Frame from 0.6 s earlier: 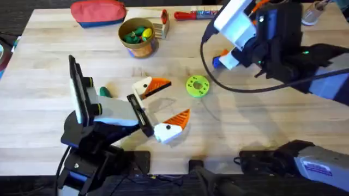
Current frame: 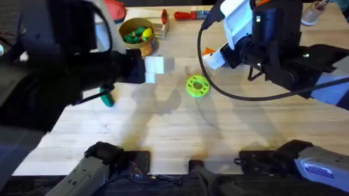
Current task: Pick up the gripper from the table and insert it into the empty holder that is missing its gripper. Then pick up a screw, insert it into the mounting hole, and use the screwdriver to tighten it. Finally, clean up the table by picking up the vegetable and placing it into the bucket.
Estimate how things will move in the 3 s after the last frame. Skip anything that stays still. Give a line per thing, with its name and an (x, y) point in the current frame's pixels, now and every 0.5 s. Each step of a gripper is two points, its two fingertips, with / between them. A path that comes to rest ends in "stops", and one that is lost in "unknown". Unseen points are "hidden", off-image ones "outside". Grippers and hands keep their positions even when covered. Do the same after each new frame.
green toy cucumber: (107, 96) (107, 96) (107, 96) (105, 99) (108, 74) (121, 33) (127, 34)
left gripper: (153, 61)/(141, 83) (120, 76)/(96, 94) (113, 87)/(89, 103) (111, 95)/(97, 102) (114, 70)/(104, 75) (129, 25)/(114, 33) (140, 23)/(117, 34)

